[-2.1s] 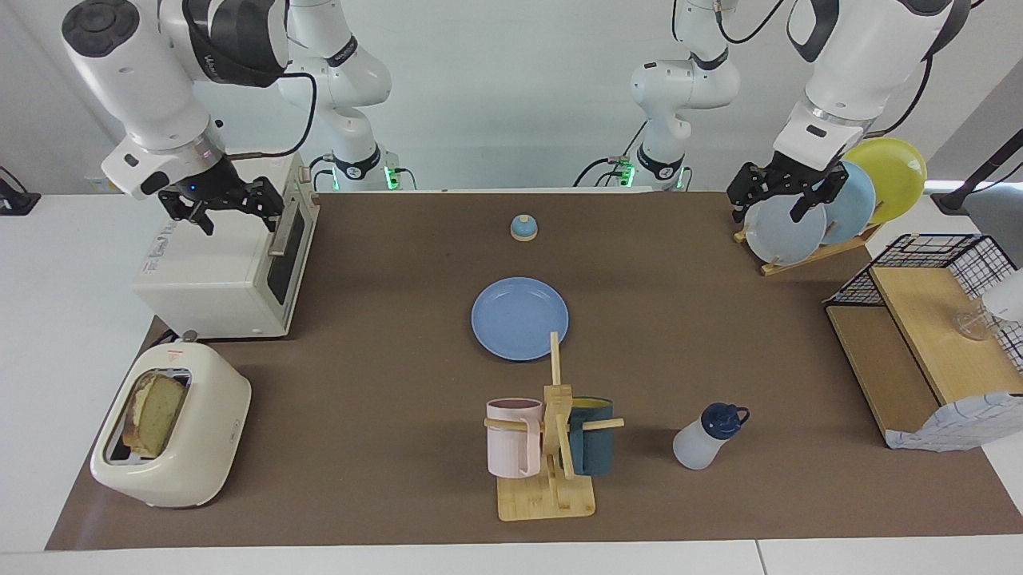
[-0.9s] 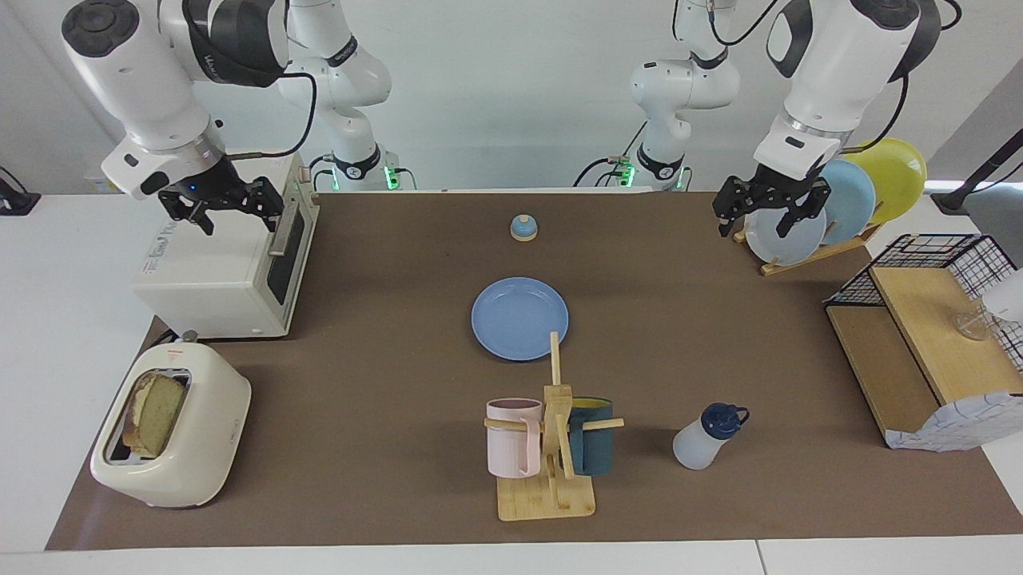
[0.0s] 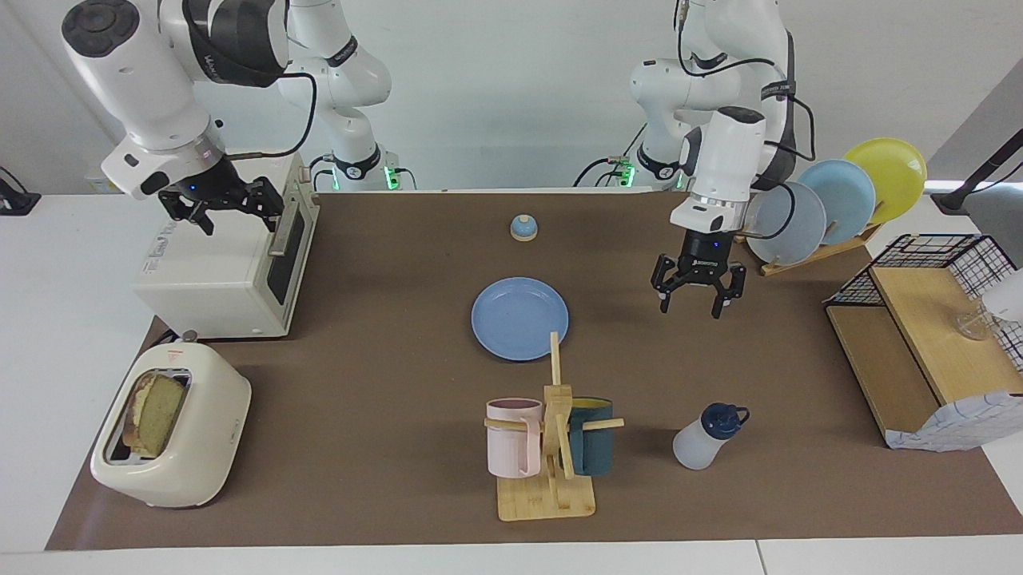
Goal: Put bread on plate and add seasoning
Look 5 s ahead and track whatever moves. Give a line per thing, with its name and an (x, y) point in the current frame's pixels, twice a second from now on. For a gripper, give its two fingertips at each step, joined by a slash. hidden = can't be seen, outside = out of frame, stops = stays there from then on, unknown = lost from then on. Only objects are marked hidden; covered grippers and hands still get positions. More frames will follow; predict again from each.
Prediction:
robot's left gripper: (666, 318)/(713, 322) (661, 351)/(706, 355) (660, 382)/(704, 382) (654, 397)/(700, 395) (669, 419)/(717, 415) (672, 430)/(720, 425) (685, 437)/(734, 431) (685, 438)/(733, 431) (685, 444)/(733, 437) (684, 447)/(733, 440) (678, 446)/(725, 440)
robot's right gripper: (213, 231)/(271, 228) (213, 231)/(271, 228) (213, 231)/(271, 228) (213, 231)/(271, 228) (213, 231)/(271, 228) (213, 231)/(271, 228) (213, 231)/(271, 228) (213, 231)/(271, 228) (213, 231)/(271, 228) (218, 235)/(276, 230) (148, 326)/(218, 320)

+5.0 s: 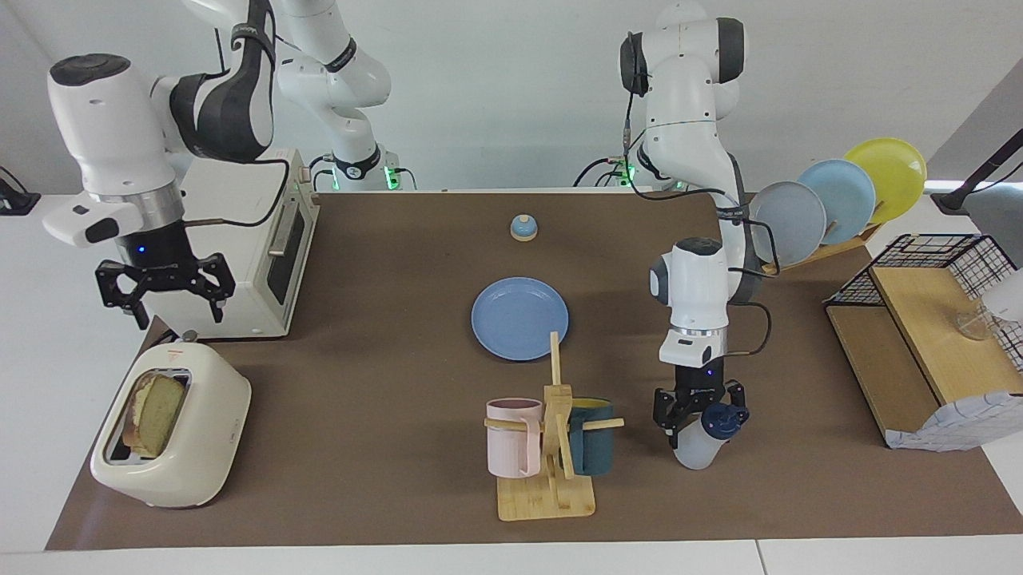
slice of bread: (155, 415) (155, 415) (152, 414) (161, 397) (284, 316) (439, 281) (476, 280) (501, 290) (521, 301) (540, 302) (530, 310)
seasoning bottle with blue cap: (706, 436) (705, 436) (709, 438) (713, 436) (715, 404) (705, 338) (673, 271) (632, 224) (624, 215) (640, 214) (656, 217)
robot's left gripper: (678, 446)/(725, 440) (682, 448)/(720, 443) (690, 450)/(718, 446) (697, 449)/(723, 447) (696, 413)/(724, 416) (689, 341)/(716, 353) (685, 257)/(705, 276) (626, 223)/(637, 242) (627, 214)/(634, 233) (643, 215)/(650, 233) (658, 217)/(666, 235)
robot's right gripper: (147, 328)/(216, 322) (100, 389)/(174, 383) (127, 411)/(165, 405) (107, 388)/(116, 386) (273, 288)/(278, 286) (427, 270)/(431, 268) (466, 269)/(470, 267) (495, 278)/(498, 277) (519, 288)/(522, 287) (530, 293)/(533, 291) (517, 301)/(521, 299)

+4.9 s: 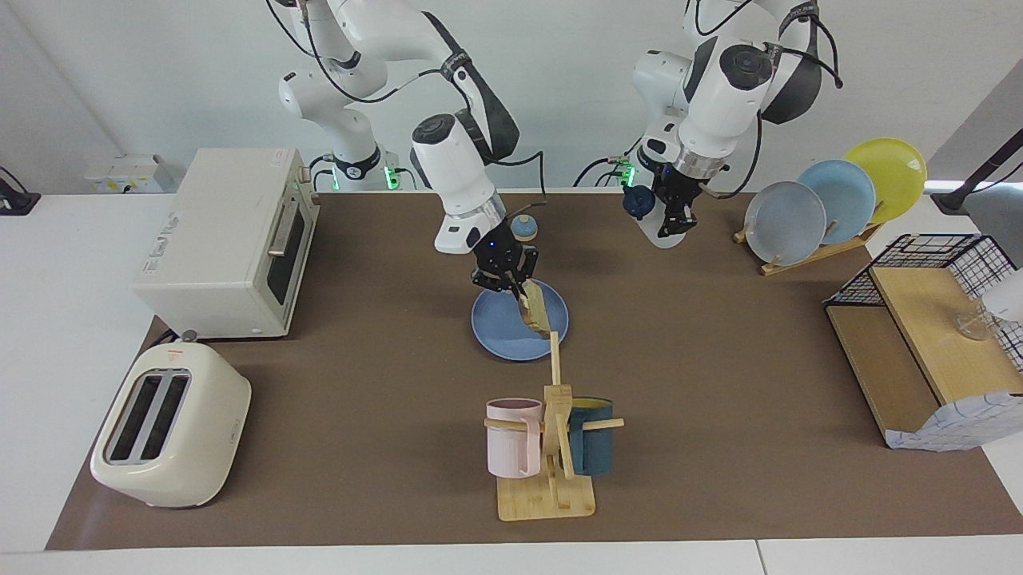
slice of bread: (534, 308) (518, 313) (505, 321) stops
seasoning bottle with blue cap: (655, 217) (657, 217) (657, 217) (657, 217) (643, 216) (624, 211) stops
robot's left gripper: (656, 217)/(663, 235) (659, 217)/(666, 235) (659, 217)/(666, 235) (658, 218)/(666, 236) (640, 215)/(648, 233) (626, 213)/(634, 230) stops
robot's right gripper: (522, 300)/(525, 298) (492, 310)/(509, 303) (471, 307)/(515, 289) (481, 256)/(529, 242) (558, 195)/(595, 186) (586, 174)/(612, 167) (584, 179)/(607, 173) (588, 184)/(608, 178) (589, 187)/(603, 183) (594, 187)/(600, 185) (602, 187)/(608, 185)

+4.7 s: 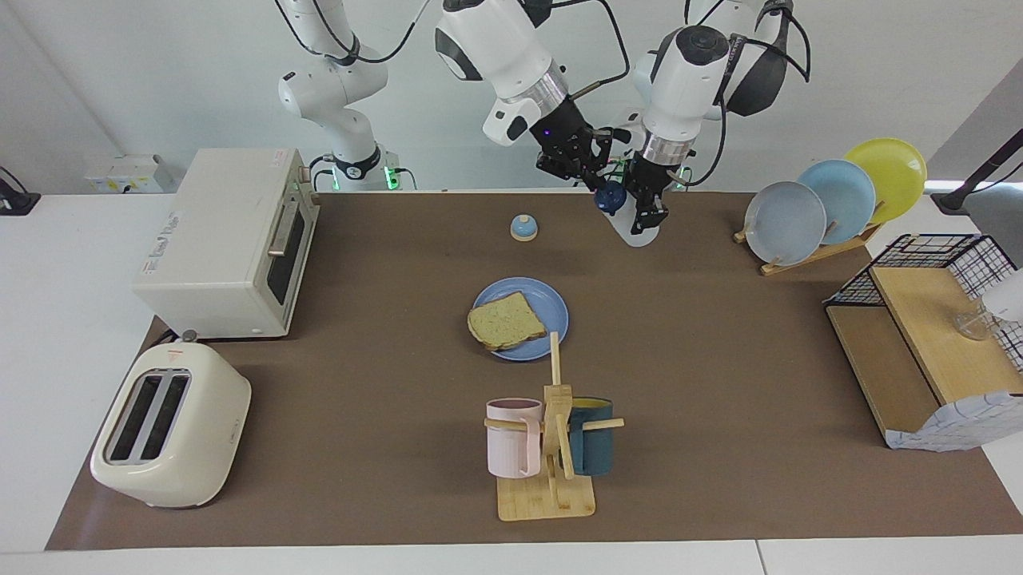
seasoning bottle with blue cap: (628, 214) (630, 214) (625, 212) (627, 214) (630, 219) (598, 236) (588, 265) (596, 273) (600, 280) (584, 288) (589, 303)
robot's left gripper: (628, 216)/(637, 233) (629, 215)/(639, 232) (626, 214)/(635, 231) (626, 215)/(635, 232) (634, 220)/(643, 235) (606, 238)/(614, 253) (603, 261)/(609, 276) (614, 280)/(619, 294) (614, 283)/(617, 296) (600, 280)/(599, 293) (615, 302)/(613, 315)
robot's right gripper: (599, 188)/(605, 186) (598, 188)/(604, 186) (593, 189)/(602, 186) (463, 234)/(509, 227) (285, 242)/(339, 243) (206, 212)/(262, 213) stops

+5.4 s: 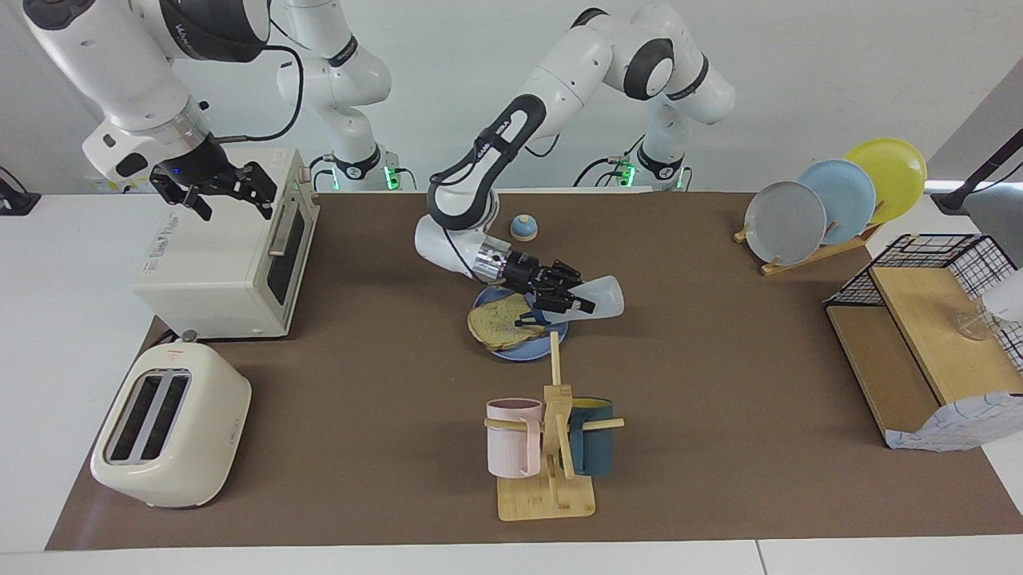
seasoning bottle with blue cap: (579, 302) (591, 308) (598, 312) (589, 312) (614, 329) (672, 333) (707, 368) (717, 391) (697, 402) (688, 410) (688, 412)
robot's left gripper: (601, 297)/(597, 310) (604, 300)/(601, 312) (618, 310)/(616, 323) (609, 308)/(607, 323) (635, 322)/(635, 339) (685, 321)/(700, 335) (720, 355)/(748, 364) (706, 400)/(734, 402) (680, 413)/(706, 416) (674, 418)/(699, 422) (676, 419)/(697, 422)

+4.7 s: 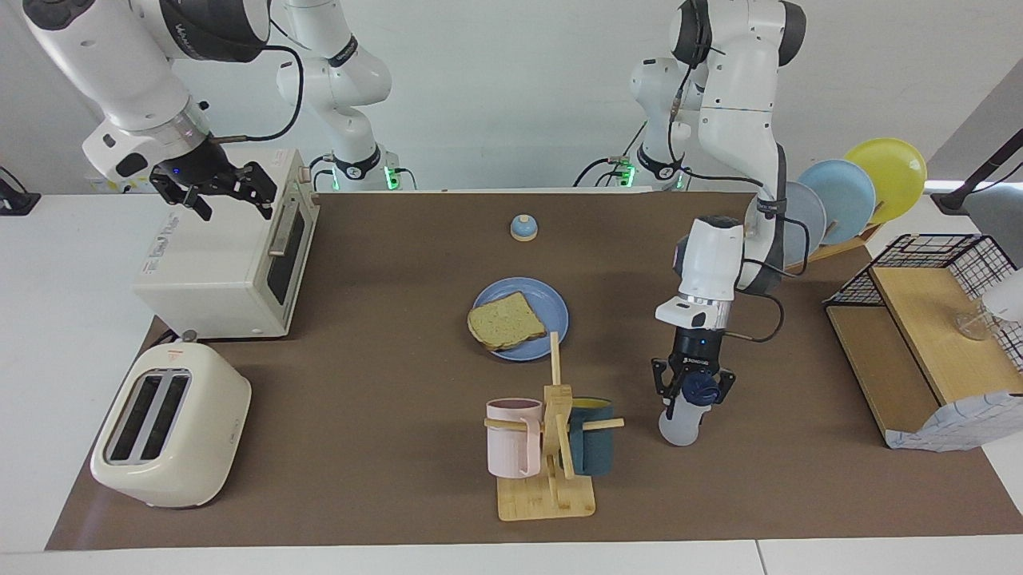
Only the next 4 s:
robot's left gripper: (674, 418)/(700, 422) (676, 419)/(697, 422) (666, 411)/(714, 418) (671, 396)/(720, 402) (631, 330)/(681, 336) (668, 271)/(724, 275) (777, 216)/(837, 223) (779, 216)/(838, 223) (805, 202)/(864, 205)

